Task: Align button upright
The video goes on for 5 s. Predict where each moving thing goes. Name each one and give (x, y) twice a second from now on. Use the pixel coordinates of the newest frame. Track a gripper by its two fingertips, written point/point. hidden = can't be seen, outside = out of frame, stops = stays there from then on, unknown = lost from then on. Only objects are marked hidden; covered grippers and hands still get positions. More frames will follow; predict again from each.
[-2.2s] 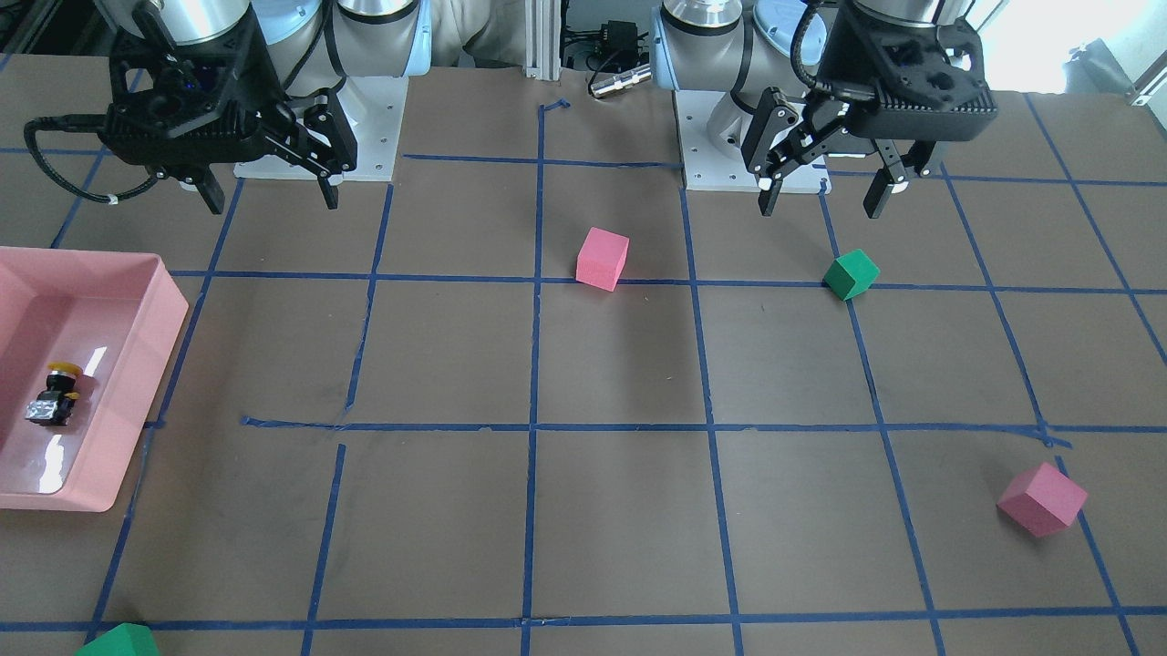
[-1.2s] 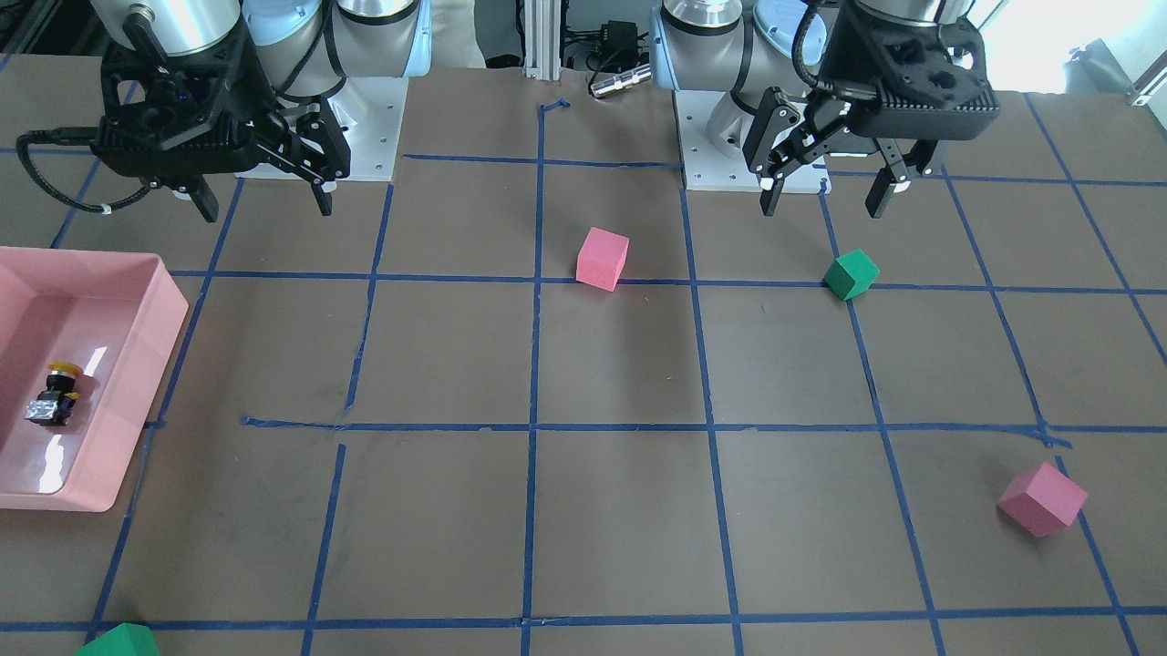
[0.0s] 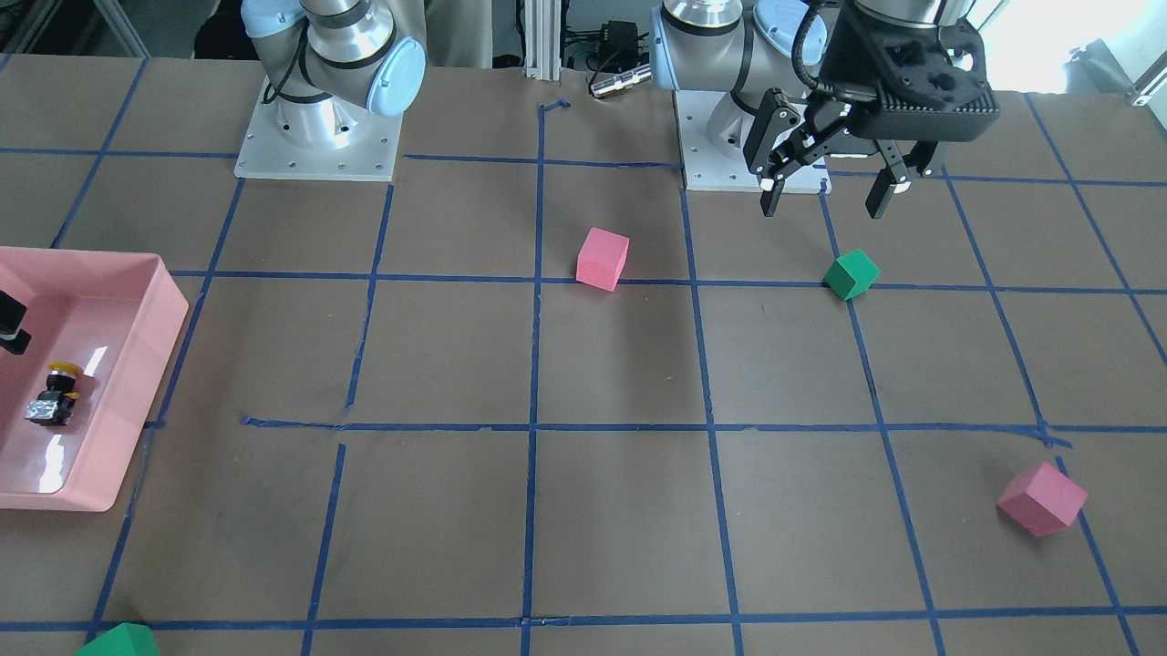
black push button with yellow cap: (55, 395) (55, 395) (55, 395) (55, 395) (55, 395) (55, 395) (54, 395) (49, 396) (24, 400) (0, 390) (118, 401)
robot's right gripper: (23, 347)/outside (37, 379)/outside (63, 386)/outside (74, 395)/(8, 390) (84, 391)/(19, 386) (85, 391)/(20, 385) (82, 389)/(18, 384) (70, 391)/(40, 388) (44, 391)/(21, 390) (0, 382)/outside (69, 381)/(37, 382)

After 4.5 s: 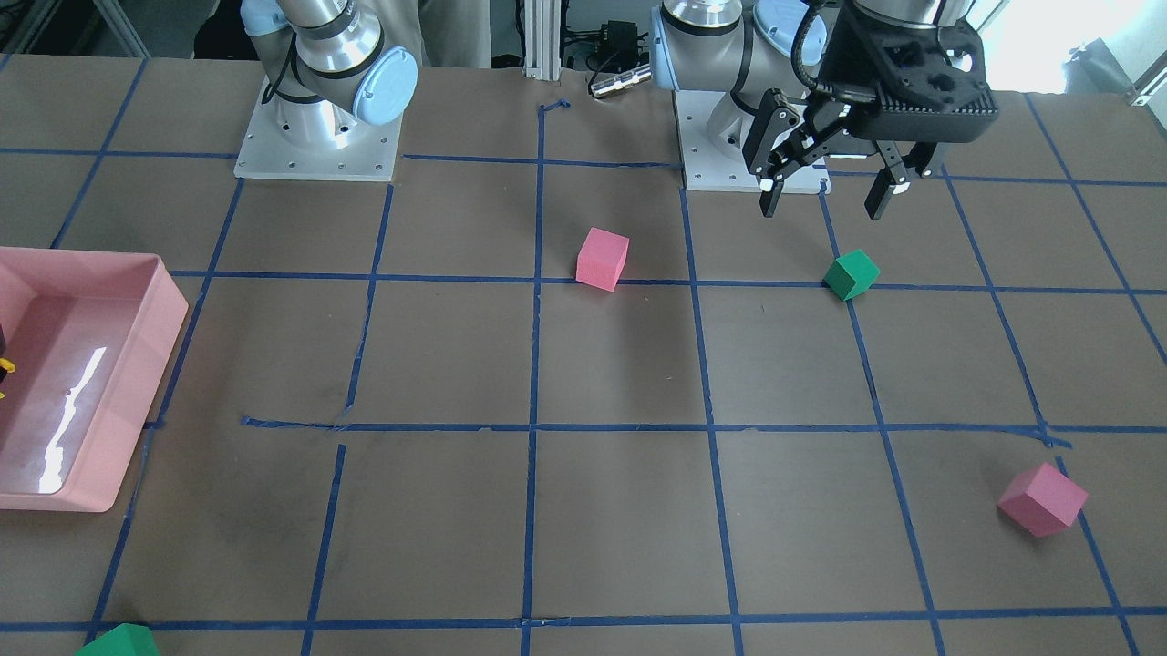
black push button with yellow cap: (0, 390) (120, 401) (243, 411) (369, 417) (496, 424) (544, 426) (544, 424) (545, 423) stops
robot's right gripper: (0, 382)/outside (72, 381)/(40, 383) (316, 382)/(286, 382) (469, 403)/(442, 403) (546, 403)/(522, 406) (558, 409)/(536, 412) (557, 408)/(535, 411) (557, 406)/(535, 410) (554, 401)/(532, 404) (556, 397)/(529, 401) (573, 385)/(514, 396)

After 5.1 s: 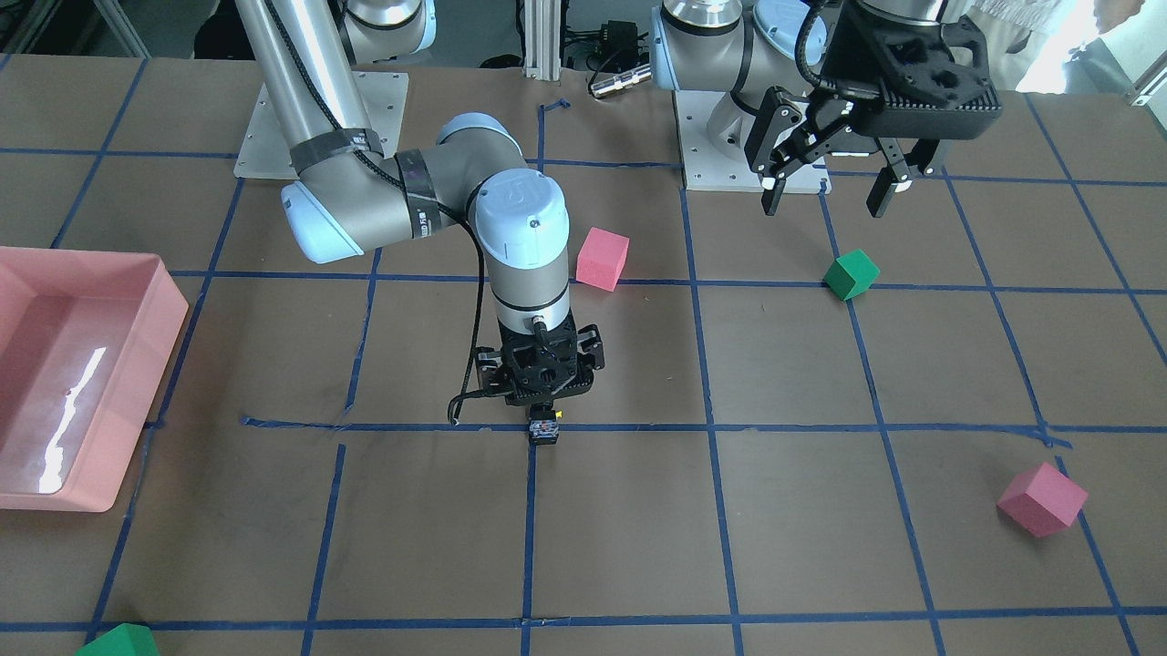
robot's left gripper: (866, 209)/(770, 209) (866, 209)/(771, 209) (867, 209)/(771, 209) (866, 209)/(771, 209) (867, 209)/(771, 210) (867, 209)/(771, 210) (866, 209)/(771, 209) (864, 211)/(768, 212) (844, 258)/(753, 259) (749, 318)/(666, 314) (672, 344)/(601, 341)
robot's right gripper: (573, 383)/(512, 395) (519, 345)/(441, 355) (417, 280)/(328, 287) (384, 240)/(291, 252) (368, 238)/(275, 249) (363, 238)/(269, 248) (361, 242)/(266, 252) (350, 247)/(256, 255) stops

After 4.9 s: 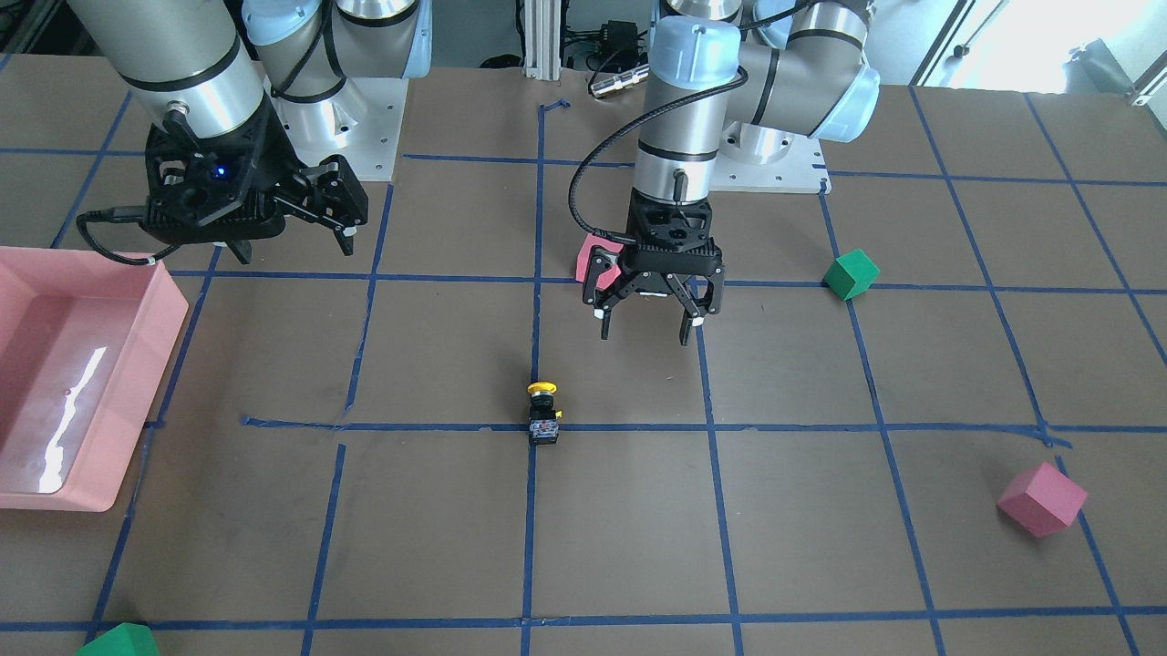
black push button with yellow cap: (543, 414) (543, 414) (543, 413) (544, 411) (545, 409) (555, 406) (570, 404) (562, 374) (544, 371) (534, 387) (532, 398)
robot's left gripper: (681, 342)/(608, 337) (622, 364)/(559, 361) (594, 394)/(534, 391) (578, 405)/(523, 402) (570, 408)/(524, 404) (560, 410)/(536, 409) (581, 407)/(555, 406) (575, 356)/(549, 361) (533, 348)/(514, 364) (528, 380)/(514, 400) (526, 391)/(513, 411)

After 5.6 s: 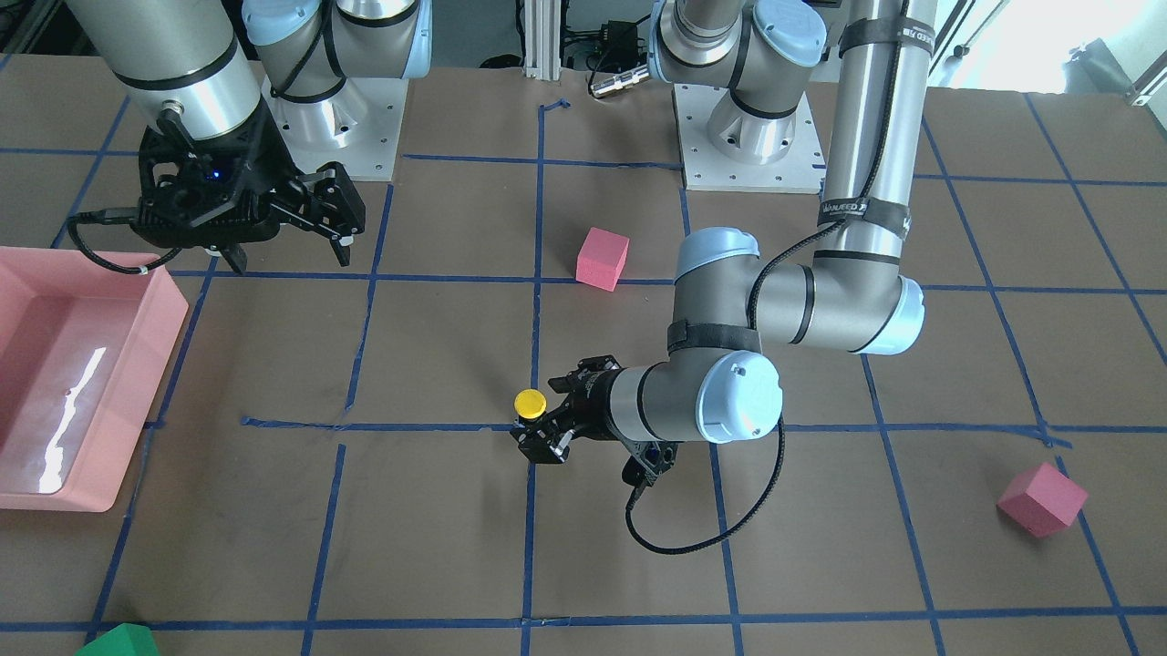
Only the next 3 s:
robot's left gripper: (548, 390)/(518, 433) (594, 315)/(541, 365) (724, 188)/(645, 201) (789, 203)/(695, 202) (831, 265)/(735, 263) (827, 246)/(733, 245) (816, 212)/(725, 211)

